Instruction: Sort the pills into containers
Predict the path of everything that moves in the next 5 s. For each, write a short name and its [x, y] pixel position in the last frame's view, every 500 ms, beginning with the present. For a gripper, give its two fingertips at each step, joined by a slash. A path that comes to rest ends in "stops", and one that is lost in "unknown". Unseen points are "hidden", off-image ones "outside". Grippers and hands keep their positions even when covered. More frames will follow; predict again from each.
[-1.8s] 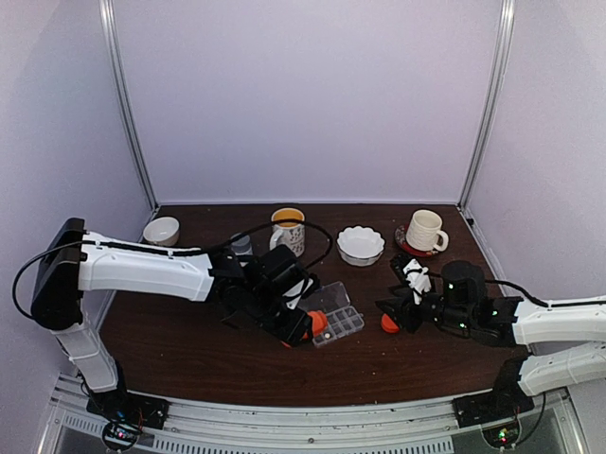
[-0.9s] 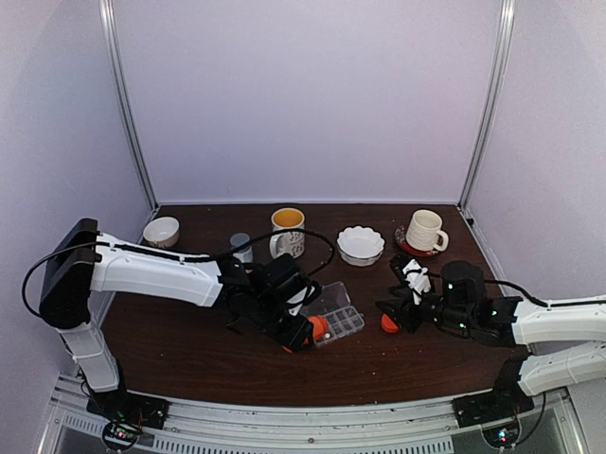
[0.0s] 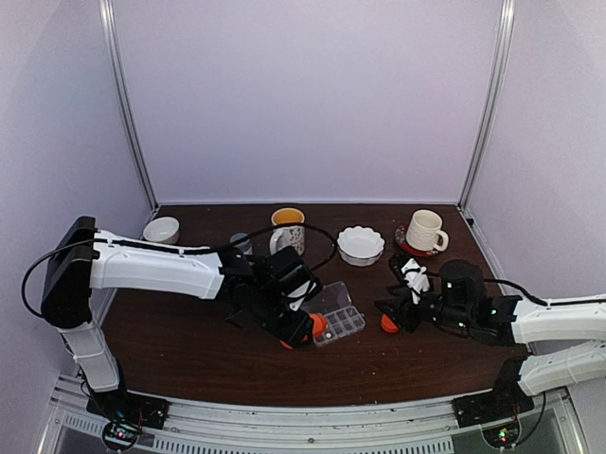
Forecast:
robot's left gripper: [291, 331]/[308, 341] [295, 324]/[312, 335] [294, 329]/[311, 340] [295, 329]/[312, 340] [293, 328]/[310, 340] [293, 327]/[310, 338] [294, 327]/[311, 337] [295, 330]/[312, 340] [297, 330]/[313, 340] [300, 322]/[317, 332] [295, 325]/[312, 335]

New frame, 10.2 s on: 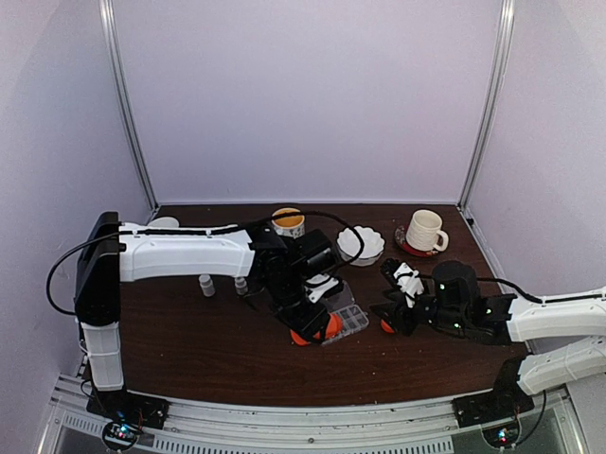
orange pill bottle: [314, 328] [316, 327] [316, 323] [315, 317] [313, 323] [311, 328] [311, 324] [310, 325] [305, 327] [305, 327] [307, 316]
robot's left gripper: [304, 329]/[320, 341] [302, 329]/[319, 341] [306, 332]/[322, 344] [304, 322]/[320, 334] [300, 322]/[317, 334] [302, 324]/[319, 335] [295, 331]/[311, 343] [299, 324]/[315, 336] [294, 329]/[310, 342] [293, 328]/[309, 340] [296, 316]/[312, 329]

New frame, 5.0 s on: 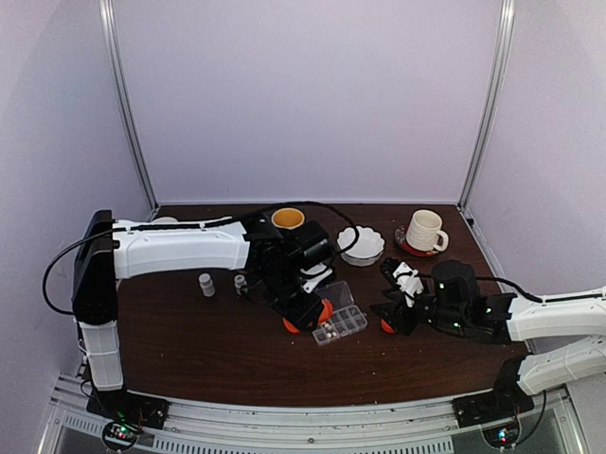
orange pill bottle: [307, 316] [306, 318] [306, 329] [306, 331] [304, 326] [292, 310] [276, 290] [256, 276] [233, 265] [222, 260] [222, 258]
robot's left gripper: [296, 316]/[312, 328] [294, 318]/[310, 331] [295, 329]/[310, 341] [294, 331]/[310, 343] [296, 321]/[313, 333] [298, 307]/[313, 320] [279, 291]/[288, 310] [249, 264]/[254, 295] [231, 245]/[237, 279] [229, 249]/[236, 282] [223, 243]/[231, 274]
robot's right gripper: [371, 308]/[382, 294] [371, 308]/[382, 295] [371, 308]/[382, 295] [371, 308]/[382, 295] [370, 309]/[382, 295] [370, 309]/[386, 294] [374, 293]/[393, 284] [379, 307]/[406, 297] [381, 323]/[407, 314] [381, 326]/[405, 316] [382, 325]/[403, 317]

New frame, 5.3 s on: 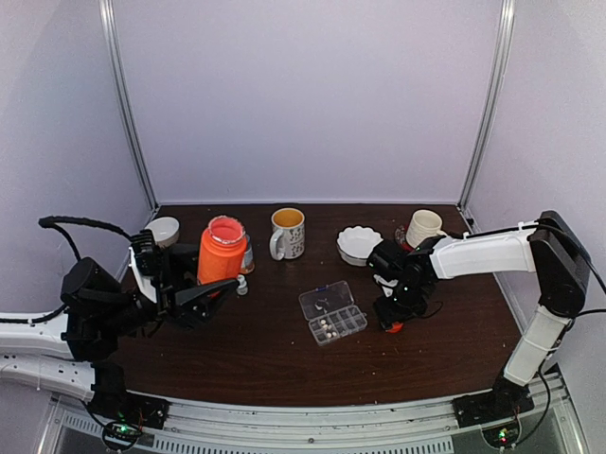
orange pill bottle: [221, 256] [223, 257] [250, 270] [307, 294] [320, 301] [323, 306] [322, 309] [321, 311] [327, 313] [331, 313] [327, 302]
orange bottle cap: [391, 323] [391, 320] [392, 293] [394, 237] [374, 258] [368, 270] [366, 279] [362, 283] [365, 286] [365, 288] [361, 279]
robot's left gripper: [227, 247]/[235, 277] [226, 247]/[234, 277] [256, 263]/[261, 290] [317, 294]/[307, 318] [327, 304]/[319, 322] [329, 317]/[320, 333] [328, 317]/[317, 333] [329, 318]/[316, 333] [334, 319]/[319, 333] [340, 321]/[326, 334] [325, 299]/[323, 323]
robot's right gripper: [382, 325]/[403, 317] [382, 326]/[402, 318] [380, 293]/[398, 287] [391, 244]/[396, 236] [378, 280]/[374, 258] [357, 299]/[358, 272] [363, 304]/[363, 276] [356, 307]/[353, 278] [354, 313]/[351, 282] [355, 317]/[352, 285] [331, 295]/[338, 274]

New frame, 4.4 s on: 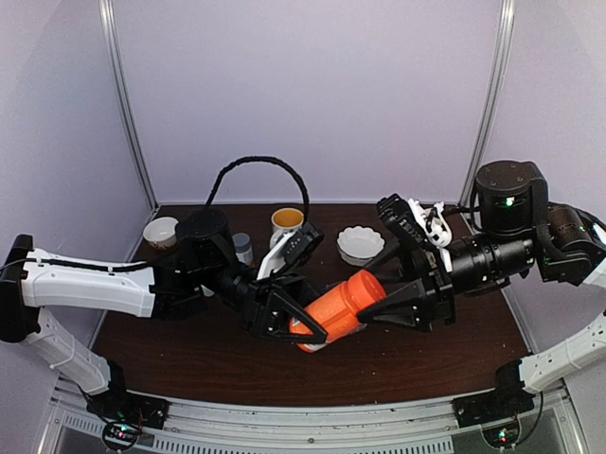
orange pill bottle: [331, 315] [328, 304] [324, 293] [326, 302] [333, 312] [340, 317] [345, 319] [346, 320] [341, 320] [332, 306] [323, 284]
orange bottle cap: [366, 289] [362, 281] [357, 272] [360, 283] [370, 295] [377, 302] [381, 304] [383, 306] [377, 307] [367, 293] [357, 270]
robot's left gripper: [341, 323]/[326, 335] [327, 303]/[323, 324] [324, 289]/[324, 313] [330, 306]/[324, 329] [337, 316]/[328, 338] [344, 323]/[334, 344] [348, 327]/[338, 347] [350, 326]/[340, 347] [347, 326]/[339, 348] [328, 300]/[328, 326] [318, 273]/[324, 304]
robot's right gripper: [358, 317]/[354, 283] [335, 298]/[339, 276] [334, 301]/[349, 268] [387, 304]/[385, 251] [406, 327]/[389, 253] [390, 338]/[375, 284] [392, 342]/[375, 282] [389, 331]/[378, 290] [384, 336]/[375, 298] [360, 311]/[362, 284] [348, 283]/[355, 271]

